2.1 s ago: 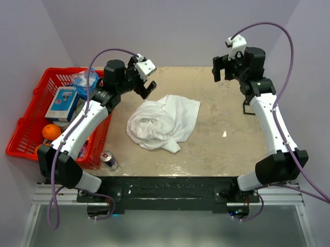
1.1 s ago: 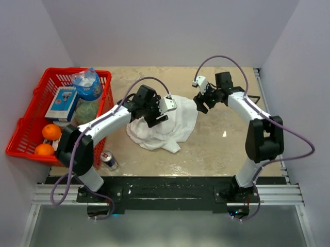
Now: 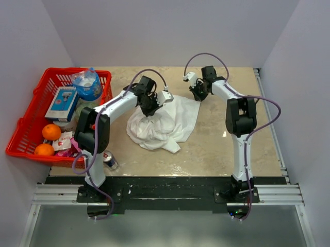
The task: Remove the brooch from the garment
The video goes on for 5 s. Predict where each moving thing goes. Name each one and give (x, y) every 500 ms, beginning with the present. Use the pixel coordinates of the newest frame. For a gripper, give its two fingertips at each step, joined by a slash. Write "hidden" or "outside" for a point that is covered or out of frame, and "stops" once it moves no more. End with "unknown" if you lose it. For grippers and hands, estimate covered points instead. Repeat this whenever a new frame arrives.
white printed T-shirt: (163, 122) (163, 122) (163, 122) (163, 122) (163, 122) (163, 122) (163, 122) (163, 122) (166, 120) (181, 104) (174, 103)
robot's left gripper: (153, 115)/(153, 115) (150, 106)/(150, 106) (147, 106)/(152, 114) (148, 114)/(152, 122) (150, 110)/(154, 118) (154, 113)/(158, 127) (159, 119)/(161, 124) (159, 120)/(161, 128) (161, 124)/(161, 124) (142, 81)/(142, 81) (125, 85)/(125, 85)
robot's right gripper: (196, 99)/(196, 99) (195, 99)/(199, 94) (196, 108)/(200, 103) (198, 106)/(198, 106) (198, 105)/(198, 105) (198, 105)/(198, 105) (198, 105)/(198, 105) (199, 105)/(199, 105) (200, 105)/(200, 105) (217, 65)/(217, 65) (229, 68)/(229, 68)

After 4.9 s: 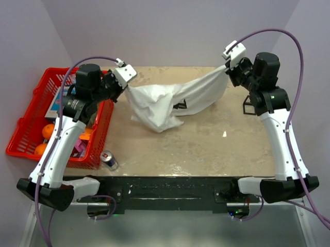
white printed T-shirt: (174, 101) (175, 116) (176, 116) (176, 116) (176, 116) (176, 116) (176, 116) (176, 116) (178, 100) (181, 74) (177, 69)
gold leaf-shaped brooch: hidden hidden hidden hidden hidden hidden hidden hidden hidden (143, 88) (128, 82)
robot's left gripper: (126, 85)/(126, 85) (135, 91)/(135, 91) (152, 103)/(156, 118) (163, 132)/(160, 144) (166, 137)/(163, 144) (167, 140)/(166, 143) (167, 137)/(165, 141) (166, 136)/(166, 136) (161, 108)/(161, 108) (118, 24)/(118, 24) outside
robot's right gripper: (228, 68)/(228, 68) (222, 70)/(222, 70) (216, 79)/(216, 79) (216, 79)/(216, 79) (216, 79)/(216, 79) (216, 78)/(216, 77) (216, 77)/(216, 77) (217, 76)/(217, 76) (217, 75)/(218, 75) (250, 23)/(250, 23) (278, 15)/(278, 15)

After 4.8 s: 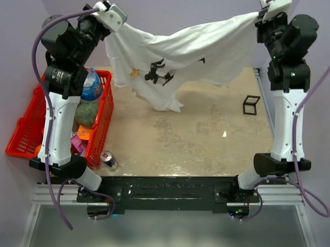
white printed T-shirt: (178, 58) (174, 82) (170, 107) (176, 142) (176, 136) stops
gold leaf-shaped brooch: (135, 74) (121, 92) (107, 110) (155, 125) (155, 120) stops
robot's left gripper: (106, 2)/(106, 2) outside outside (159, 79)/(159, 79) (159, 70)/(159, 70) (151, 69)/(156, 79) (153, 107)/(155, 111) (153, 117)/(154, 119) (155, 121)/(156, 122) stops
robot's right gripper: (261, 15)/(261, 15) (292, 26)/(292, 26) (277, 46)/(277, 46) (234, 94)/(234, 94) (223, 81)/(223, 81) (208, 81)/(218, 76) (196, 83)/(203, 79) (191, 87)/(197, 83) (192, 92)/(198, 88) (192, 94)/(198, 91) (192, 96)/(198, 92)

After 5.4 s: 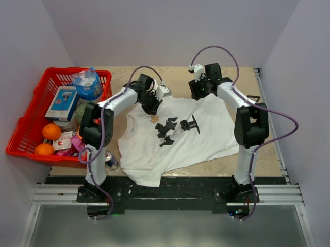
gold leaf-shaped brooch: (154, 119) (154, 119) (154, 119) (154, 119) (154, 119) (154, 119) (154, 119) (157, 122) (160, 124) stops
robot's left gripper: (156, 114)/(156, 114) (154, 113)/(155, 114) (156, 116)/(156, 116) (155, 115)/(156, 116) (153, 116)/(154, 117) (154, 117)/(155, 118) (152, 118)/(153, 119) (156, 121)/(156, 121) (160, 123)/(160, 123) (162, 115)/(162, 117) (159, 121)/(160, 122)
robot's right gripper: (192, 97)/(198, 94) (191, 98)/(198, 94) (190, 99)/(197, 94) (202, 116)/(210, 112) (221, 120)/(229, 117) (212, 114)/(221, 110) (211, 112)/(219, 108) (210, 111)/(219, 108) (197, 114)/(204, 110) (192, 109)/(199, 105) (188, 111)/(195, 107)

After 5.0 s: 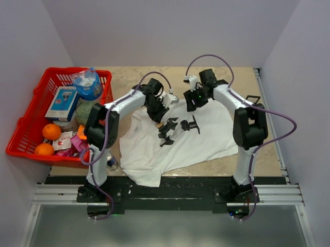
gold leaf-shaped brooch: (160, 124) (160, 124) (160, 125) (162, 128) stops
robot's left gripper: (159, 121)/(160, 123) (160, 123)/(160, 123) (162, 114)/(162, 114) (162, 128)/(162, 128) (159, 115)/(160, 115) (157, 130)/(157, 130) (161, 128)/(161, 128) stops
robot's right gripper: (188, 111)/(195, 107) (187, 110)/(194, 106) (187, 109)/(194, 105) (184, 109)/(191, 105) (171, 113)/(176, 108) (169, 121)/(175, 116) stops

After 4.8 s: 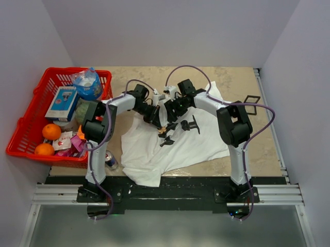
gold leaf-shaped brooch: (162, 130) (162, 130) (162, 130) (161, 129) (161, 129) (161, 129) (162, 128) (164, 123) (164, 121) hidden hidden
robot's left gripper: (161, 128)/(161, 128) (161, 128)/(161, 128) (162, 128)/(162, 128) (159, 125)/(160, 125) (154, 117)/(156, 117) (152, 115)/(154, 117) (152, 118)/(153, 119) (146, 106)/(148, 107) (152, 95)/(154, 97) (145, 105)/(148, 106) (141, 93)/(144, 94)
robot's right gripper: (168, 121)/(174, 116) (168, 121)/(174, 116) (167, 121)/(174, 116) (167, 120)/(173, 115) (168, 119)/(174, 113) (174, 114)/(180, 106) (174, 117)/(180, 109) (179, 107)/(186, 100) (184, 98)/(191, 91) (167, 125)/(168, 119) (166, 125)/(165, 120)

